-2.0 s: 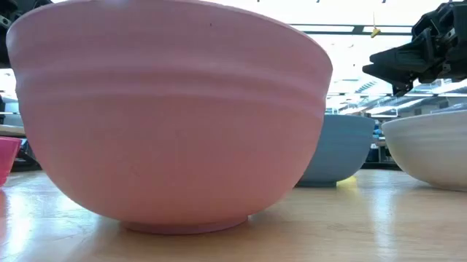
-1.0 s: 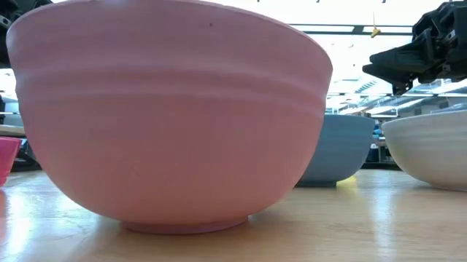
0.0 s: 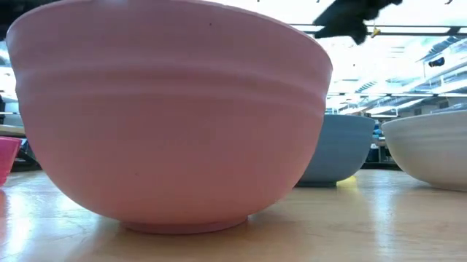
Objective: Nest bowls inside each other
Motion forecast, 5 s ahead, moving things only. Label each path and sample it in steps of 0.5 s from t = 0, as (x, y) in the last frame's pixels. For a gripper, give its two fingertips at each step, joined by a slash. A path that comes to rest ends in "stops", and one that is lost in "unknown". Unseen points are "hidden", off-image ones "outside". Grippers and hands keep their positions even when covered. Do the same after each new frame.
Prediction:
robot's left gripper: (136, 28)/(131, 11) (137, 18)/outside (137, 42)/(139, 32) (122, 47)/(122, 44) (129, 42)/(130, 37) (130, 41)/(133, 36) stops
robot's right gripper: (308, 22)/(309, 32) outside/(259, 10) (250, 23)/(253, 34) (242, 27)/(247, 37) (201, 83)/(212, 91) (173, 124)/(187, 133) (180, 141)/(195, 148) (182, 153)/(190, 156) (181, 129)/(181, 129) (195, 95)/(195, 95) (186, 103)/(193, 105)

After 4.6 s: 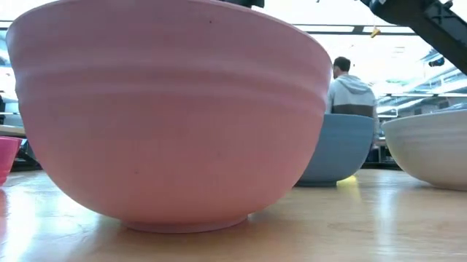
robot's right gripper: (198, 101)/(198, 101) (188, 103)/(197, 106) (257, 85)/(263, 82) (293, 110)/(293, 108) (302, 157)/(301, 154) (295, 136)/(294, 137) (287, 109)/(288, 113) (304, 149)/(304, 152) (299, 145)/(299, 146) (236, 92)/(236, 92) (189, 83)/(189, 83)

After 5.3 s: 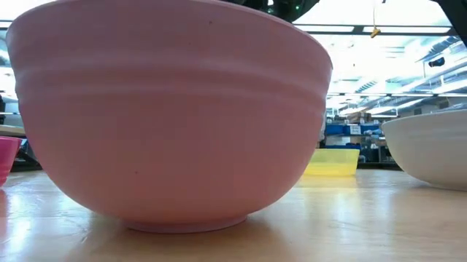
light pink bowl: (170, 114) (170, 114) (170, 114) (170, 114) (170, 114) (171, 103) (174, 48) (184, 52) (186, 90) (174, 113) (163, 118)
robot's left gripper: (133, 39)/(136, 31) (134, 42)/(138, 35) (105, 64)/(105, 55) (102, 78)/(101, 69) (102, 77)/(101, 69) (103, 76)/(101, 68) (105, 75)/(102, 68) (115, 66)/(113, 56) (127, 51)/(125, 38) (130, 49)/(130, 36) (130, 49)/(130, 36)
robot's right gripper: (187, 96)/(188, 97) (185, 91)/(192, 103) (253, 64)/(255, 83) (241, 51)/(250, 81) (230, 92)/(244, 118) (207, 139)/(226, 156) (204, 149)/(205, 150) (201, 85)/(201, 85) (203, 102)/(204, 103) (199, 98)/(207, 106) (292, 90)/(296, 92)

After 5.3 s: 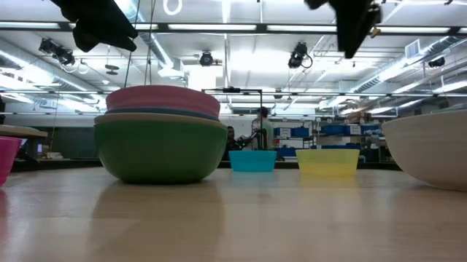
light pink bowl: (163, 118) (163, 118) (163, 118) (163, 118) (163, 118) (167, 119) (173, 120) (179, 122) stops
blue-grey bowl: (163, 136) (163, 136) (163, 136) (163, 136) (163, 136) (166, 137) (172, 138) (177, 138) stops
off-white bowl: (452, 149) (452, 149) (452, 149) (427, 132) (323, 93) (244, 82) (208, 95) (180, 105) stops
tan bowl: (161, 143) (161, 143) (161, 143) (161, 143) (161, 143) (164, 143) (170, 144) (175, 144) stops
green bowl: (161, 151) (161, 151) (161, 151) (161, 151) (161, 151) (164, 151) (170, 151) (175, 151) stops
robot's left gripper: (134, 50)/(135, 38) (134, 50)/(135, 38) (133, 50)/(135, 39) (133, 50)/(135, 39) (137, 46)/(140, 35) (148, 30)/(151, 17) (152, 22)/(155, 8) (152, 24)/(154, 11) (150, 27)/(153, 14) stops
robot's right gripper: (342, 52)/(347, 58) (398, 61)/(400, 69) (420, 113)/(423, 120) (416, 154)/(416, 155) (282, 75)/(282, 75) (208, 28)/(208, 28) (170, 67)/(170, 67) (184, 46)/(191, 61) (295, 73)/(299, 71) (297, 133)/(304, 132) (306, 168)/(311, 167)

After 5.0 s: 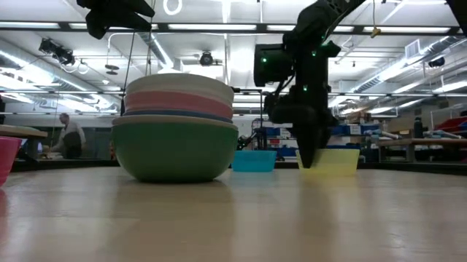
yellow translucent bowl: (328, 162) (272, 106) (221, 59) (214, 56) hidden hidden hidden hidden hidden hidden hidden
magenta translucent bowl: (0, 162) (0, 162) (0, 162) (0, 162) (0, 162) (0, 162) (0, 162) (0, 162) (1, 162) (21, 101) (80, 26)
robot's left gripper: (149, 29)/(152, 17) (149, 29)/(153, 17) (151, 25)/(155, 13) (151, 25)/(155, 13) (151, 26)/(155, 14) (61, 84)/(57, 69) outside outside outside outside (134, 31)/(134, 31)
robot's right gripper: (306, 168)/(311, 167) (265, 102)/(265, 102) (204, 37)/(204, 37) (193, 25)/(195, 29) (193, 23)/(198, 35) (250, 55)/(253, 61) (260, 41)/(263, 48) (260, 40)/(263, 48) (260, 40)/(263, 47) (266, 46)/(269, 52) (283, 56)/(286, 60)

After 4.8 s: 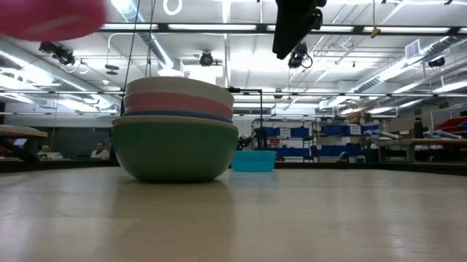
magenta translucent bowl: (48, 10) (127, 50) (176, 83) hidden hidden hidden hidden hidden hidden hidden hidden
robot's left gripper: (71, 34)/(71, 34) (165, 54)/(165, 54) (176, 90)/(177, 88) (172, 86)/(172, 77) (177, 63)/(178, 51) outside outside outside (136, 76)/(136, 68) (156, 83)/(158, 70) (179, 44)/(182, 25)
robot's right gripper: (276, 54)/(279, 58) (296, 57)/(299, 60) (304, 55)/(307, 57) (304, 55)/(307, 57) (285, 51)/(289, 52) (184, 34)/(191, 42) (159, 90)/(166, 97) (187, 69)/(193, 75) (262, 92)/(266, 96) (254, 124)/(257, 126) (257, 154)/(257, 151)

